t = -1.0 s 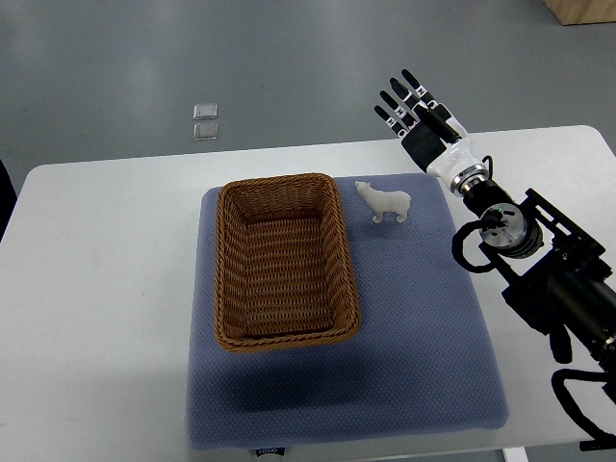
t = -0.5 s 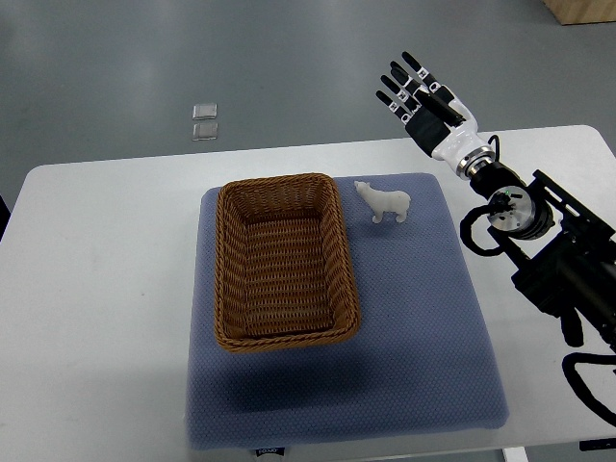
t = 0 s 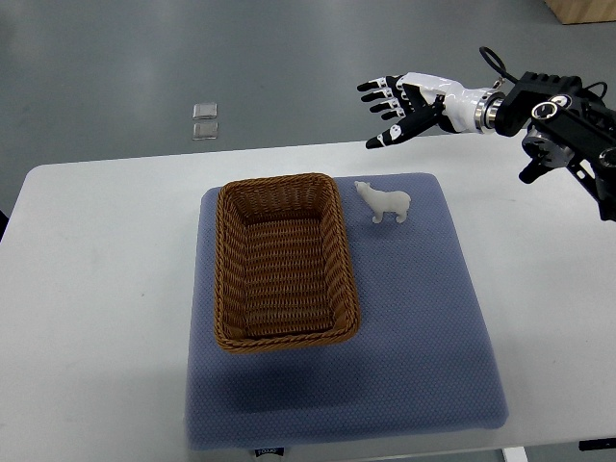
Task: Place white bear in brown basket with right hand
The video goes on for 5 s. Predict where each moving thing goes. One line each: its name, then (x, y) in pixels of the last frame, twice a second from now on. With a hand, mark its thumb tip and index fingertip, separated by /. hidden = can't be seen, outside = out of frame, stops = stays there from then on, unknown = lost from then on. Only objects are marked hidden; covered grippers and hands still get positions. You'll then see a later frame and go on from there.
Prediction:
white toy bear: (384, 202) (384, 202) (384, 202) (382, 179) (380, 139) (351, 88) (275, 159) (258, 226) (276, 240) stops
right robot hand: (368, 145)/(359, 89) (365, 207)/(344, 156) (376, 219)/(361, 174) (380, 199)/(368, 158) (377, 157)/(369, 119) (350, 107)/(343, 64) (274, 176)/(264, 137) (255, 242)/(245, 207) (276, 257)/(260, 221) (284, 232)/(259, 185) (288, 187)/(265, 129)

